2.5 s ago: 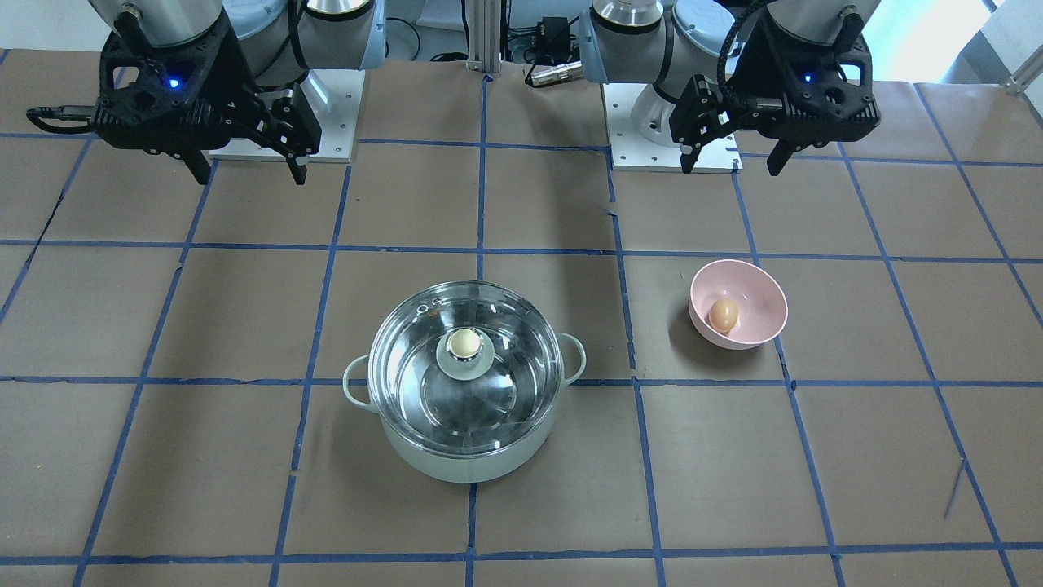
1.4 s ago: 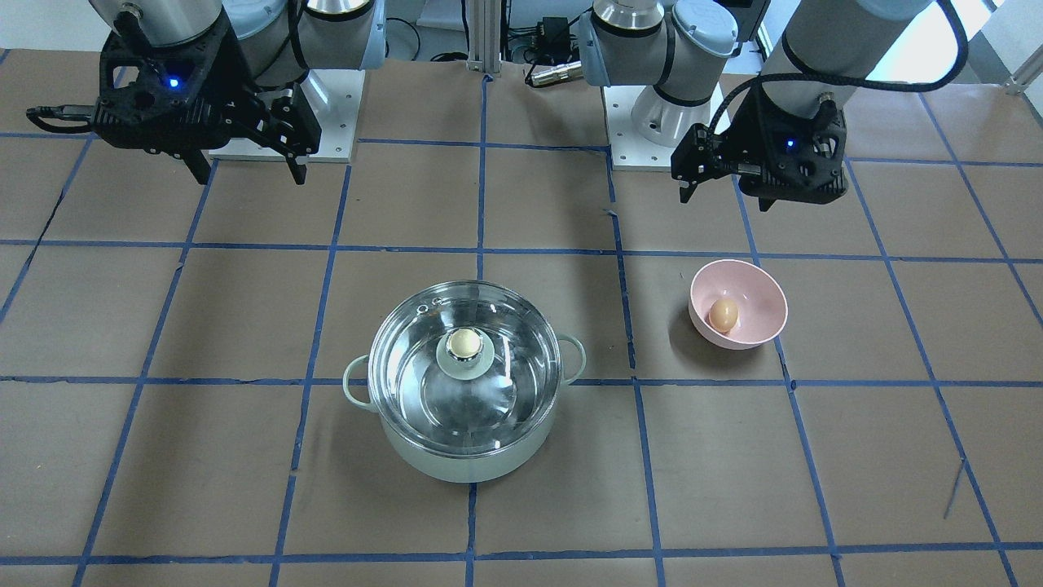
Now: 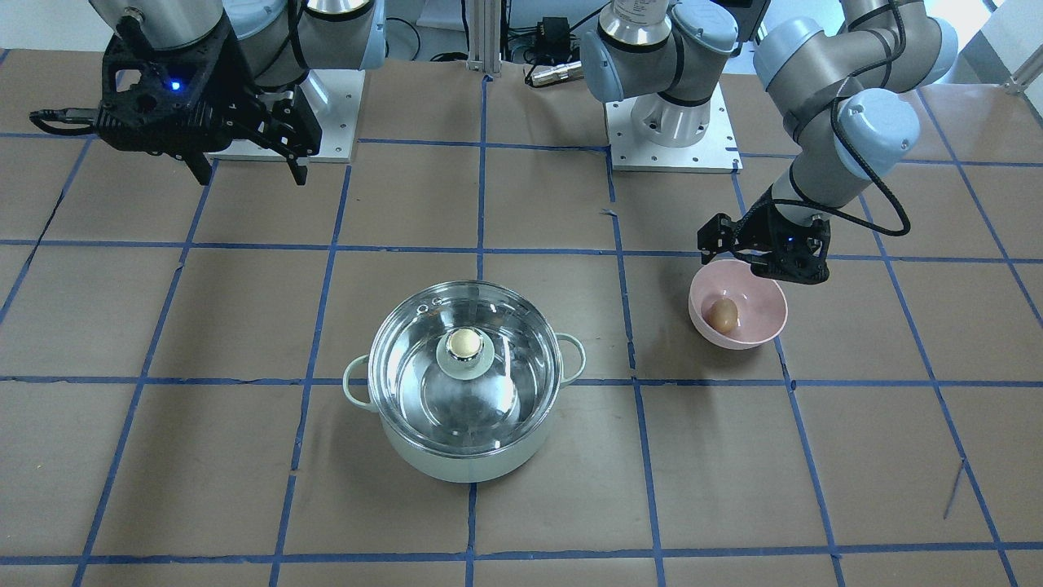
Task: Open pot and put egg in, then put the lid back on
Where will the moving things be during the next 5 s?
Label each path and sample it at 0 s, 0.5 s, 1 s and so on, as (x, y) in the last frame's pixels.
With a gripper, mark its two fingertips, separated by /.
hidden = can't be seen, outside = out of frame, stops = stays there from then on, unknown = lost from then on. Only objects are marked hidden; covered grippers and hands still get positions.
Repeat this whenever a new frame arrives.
glass pot lid with knob: (466, 367) (466, 367) (466, 367) (466, 367) (466, 367) (466, 367) (466, 367) (466, 367) (465, 368) (445, 352) (375, 292)
robot's left gripper: (760, 269)/(705, 261) (757, 286)/(704, 279) (755, 293)/(703, 287) (754, 300)/(702, 294) (755, 308)/(703, 302) (754, 312)/(702, 306) (751, 313)/(701, 307) (749, 318)/(702, 313) (740, 320)/(713, 317) stops
robot's right gripper: (299, 183)/(210, 182) (297, 182)/(207, 181) (370, 238)/(285, 246) (434, 389)/(354, 406) (491, 385)/(417, 397) (507, 365)/(437, 370) (499, 361)/(436, 365) (489, 350)/(435, 354) (484, 348)/(439, 352) (477, 343)/(438, 346) (400, 267)/(355, 269)

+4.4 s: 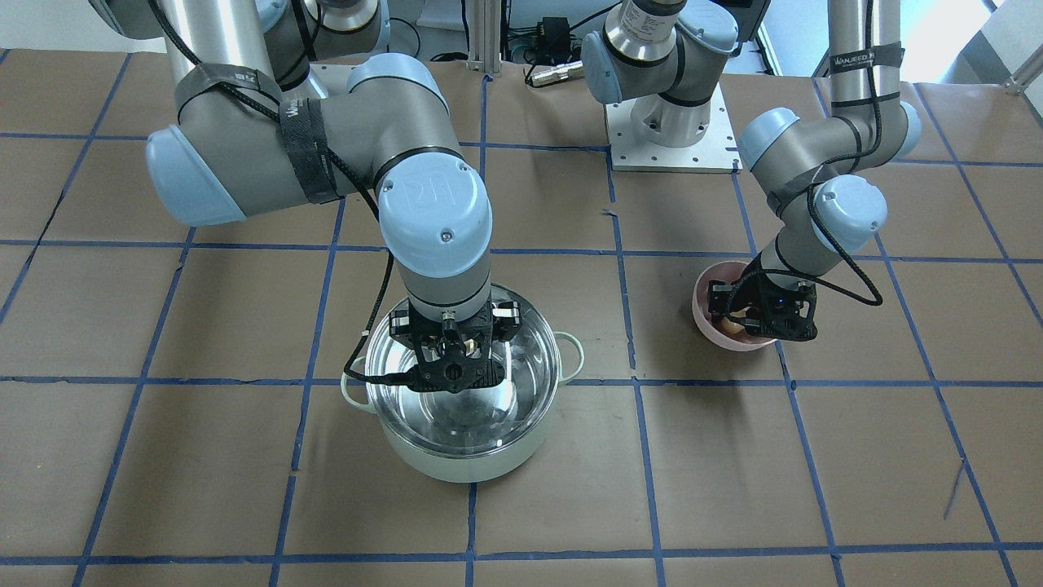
glass pot lid with knob: (464, 369) (394, 308) (323, 248) (253, 188) (239, 178) (231, 175) (228, 174) (230, 173) stops
brown egg: (732, 320) (733, 319) (734, 319) (735, 318) (651, 345) (565, 372) (515, 386) hidden (513, 400) stops
robot's left gripper: (741, 321)/(714, 318) (743, 322)/(716, 319) (753, 322)/(726, 319) (749, 316)/(718, 313) (680, 335)/(646, 333) (569, 377)/(533, 376) (522, 388)/(487, 385) (514, 391)/(480, 388) (520, 384)/(485, 381) (544, 371)/(482, 366) (649, 303)/(574, 303)
robot's right gripper: (480, 347)/(441, 350) (438, 297)/(395, 299) (283, 195)/(233, 196) (260, 151)/(211, 155) (256, 143)/(207, 149) (242, 141)/(192, 148) (242, 139)/(192, 147) stops

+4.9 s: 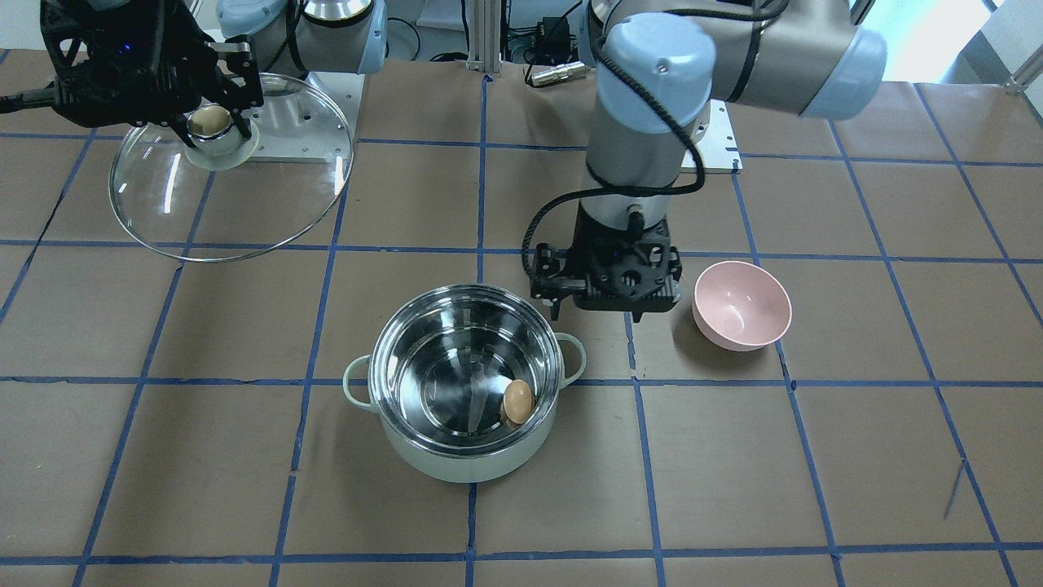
glass pot lid with knob: (233, 166) (233, 166) (233, 165) (256, 199) (287, 245) (317, 290) (427, 350) (458, 366) stops
robot's left gripper: (628, 318)/(555, 317) (724, 203)/(646, 206) (753, 171)/(673, 172) (763, 167)/(684, 169) (774, 171)/(693, 168) stops
robot's right gripper: (245, 132)/(196, 140) (246, 131)/(196, 139) (246, 130)/(197, 138) (247, 131)/(198, 139) (246, 143)/(197, 152) (329, 254)/(282, 265) (450, 324)/(409, 333) (478, 338)/(440, 347) (482, 345)/(445, 355) stops

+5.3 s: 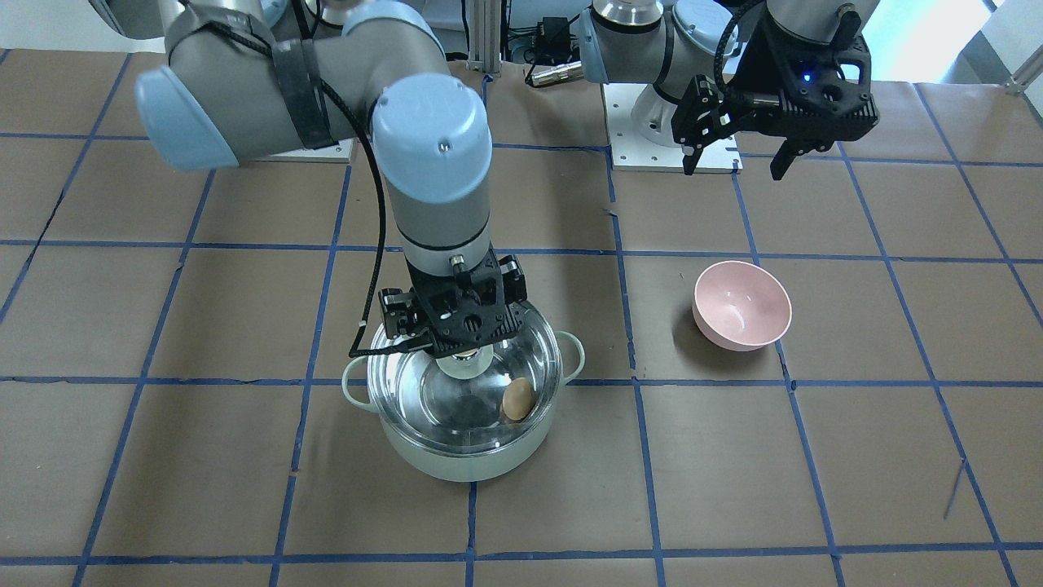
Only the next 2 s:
robot's right gripper: (493, 320)/(420, 341) (445, 218)/(360, 235) (382, 190)/(293, 199) (297, 194)/(201, 195) (291, 188)/(196, 188)

